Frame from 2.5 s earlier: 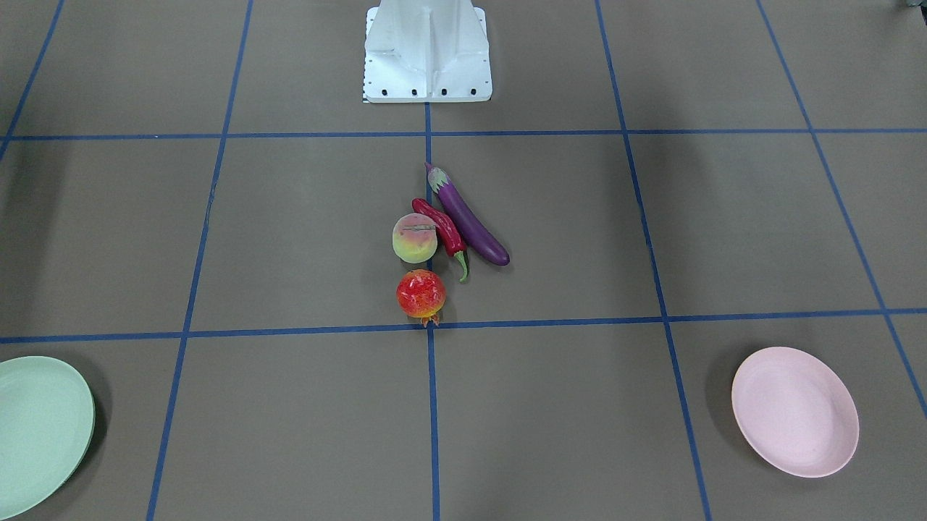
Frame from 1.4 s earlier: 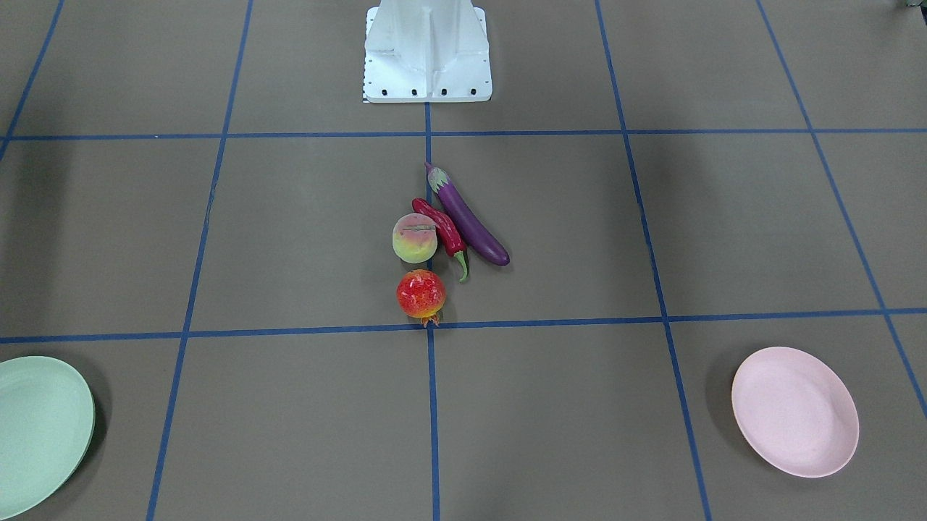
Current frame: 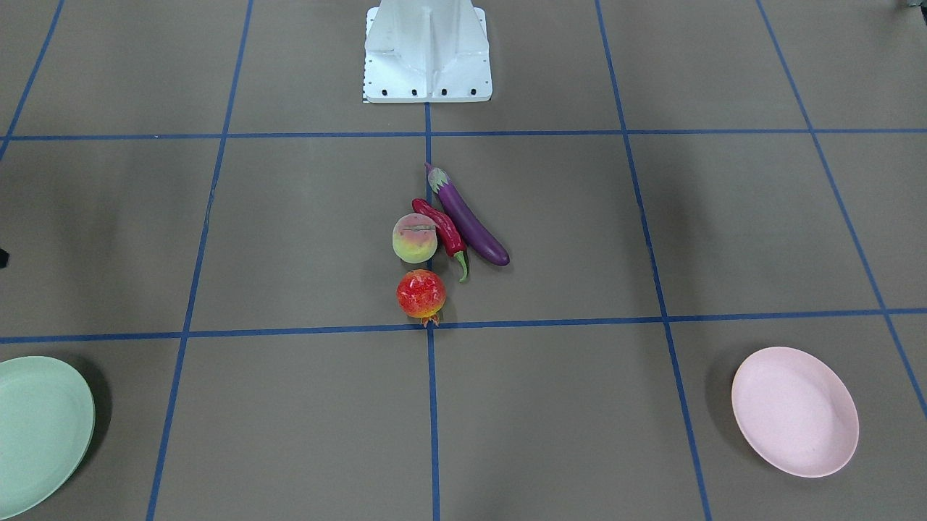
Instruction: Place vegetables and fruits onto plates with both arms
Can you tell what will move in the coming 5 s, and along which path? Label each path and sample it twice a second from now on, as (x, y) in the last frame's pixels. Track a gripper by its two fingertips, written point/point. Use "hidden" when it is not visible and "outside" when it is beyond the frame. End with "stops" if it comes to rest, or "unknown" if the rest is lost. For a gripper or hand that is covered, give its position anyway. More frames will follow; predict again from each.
red pomegranate: (420, 295) (420, 295) (420, 295) (419, 296) (417, 299) (414, 302) (276, 342) (125, 385) (5, 419) stops
robot's right gripper: (13, 260)/outside (234, 285)/(170, 297) (385, 302)/(327, 308) (449, 297)/(394, 302) (445, 293)/(394, 299) (435, 297)/(388, 304) (377, 343)/(321, 353) (142, 396)/(75, 420) (17, 400)/outside (3, 406)/outside (18, 413)/outside

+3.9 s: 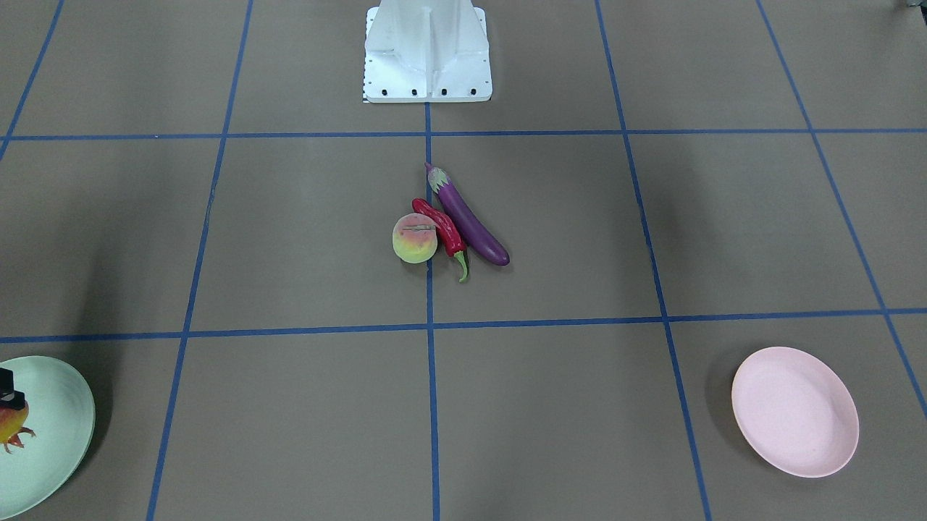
robot's right gripper: (27, 397)/outside (2, 405)/outside (12, 412)/outside (86, 398)/(19, 410) (279, 328)/(215, 328) (394, 266)/(336, 259) (419, 239)/(367, 231) (431, 232)/(380, 224) (440, 233)/(389, 226) (436, 238)/(385, 230) (436, 246)/(387, 238)

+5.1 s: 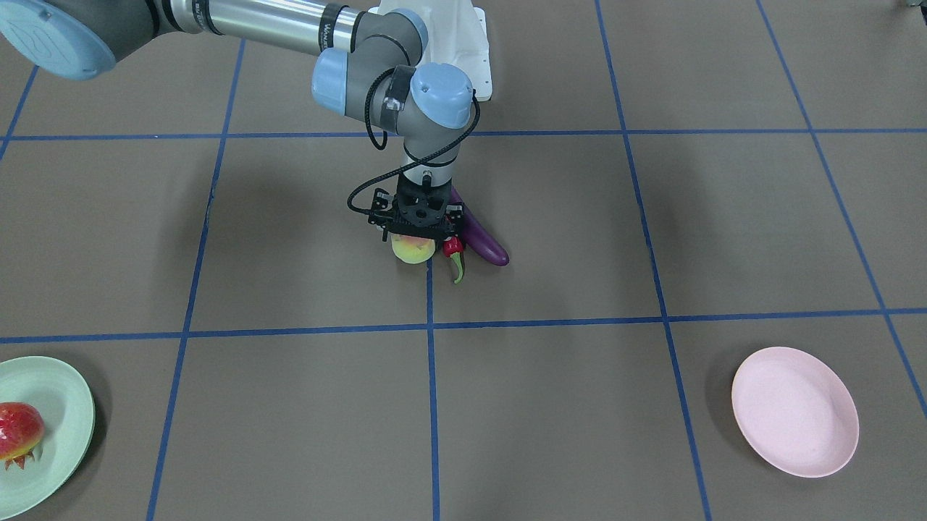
yellow-pink peach: (414, 239) (379, 270) (343, 301) (205, 361) (63, 421) (47, 426) (40, 427) stops
robot's left gripper: outside outside outside outside/(926, 280) outside/(892, 282) outside/(886, 283) (891, 293)/(835, 283) (753, 296)/(703, 301) (610, 260)/(564, 281) (527, 208)/(483, 232) (509, 202)/(466, 224)
robot's right gripper: (436, 246)/(387, 238) (430, 250)/(388, 244) (375, 298)/(324, 296) (211, 370)/(153, 380) (102, 412)/(43, 428) (60, 419)/(2, 435) (65, 423)/outside stops

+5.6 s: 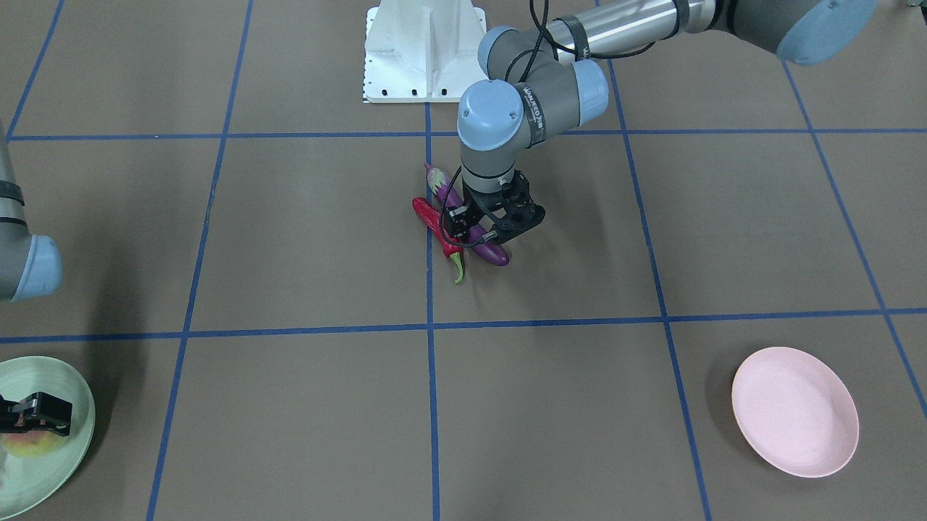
purple eggplant: (468, 219) (472, 216) (476, 214) (521, 237) (590, 275) (656, 313) (711, 349) (767, 384) (793, 400) stops
robot's left gripper: (505, 215)/(464, 236) (502, 216)/(462, 236) (492, 222)/(468, 234) (490, 226)/(472, 235) (544, 259)/(523, 265) (700, 343)/(674, 347) (828, 413)/(801, 413) (839, 421)/(812, 422) (838, 418)/(774, 417) (714, 375)/(656, 381) (557, 290)/(506, 302)
robot's right gripper: (67, 425)/outside (68, 424)/outside (67, 424)/outside (68, 424)/outside (70, 424)/(0, 439) (74, 421)/(3, 437) (82, 396)/(7, 410) (63, 360)/outside (52, 352)/outside (47, 349)/outside (42, 347)/outside

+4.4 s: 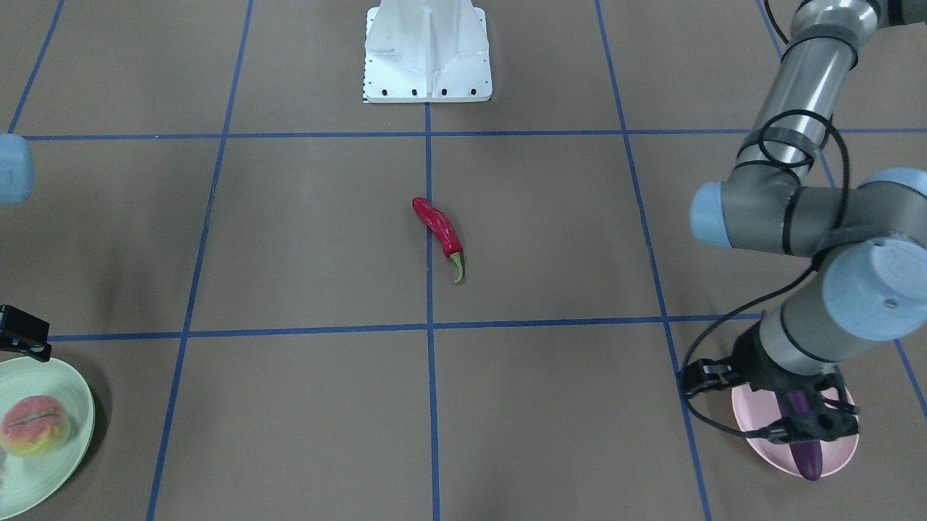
red chili pepper: (442, 233) (442, 233) (442, 233) (444, 232) (452, 237) (467, 259) (573, 321) (681, 375) (776, 417) stops
robot's left gripper: (749, 387)/(688, 393) (577, 305)/(525, 315) (491, 245)/(445, 261) (463, 211)/(419, 227) (449, 216)/(430, 223) (466, 238)/(449, 242) (577, 293)/(556, 296) (720, 366)/(698, 367) (777, 399)/(756, 401) (821, 396)/(771, 397) (856, 366)/(794, 366)
robot's right gripper: (48, 350)/outside (42, 347)/outside (41, 346)/outside (41, 347)/outside (42, 347)/outside (42, 347)/outside (42, 346)/outside (41, 346)/outside (42, 346)/outside (38, 345)/outside outside

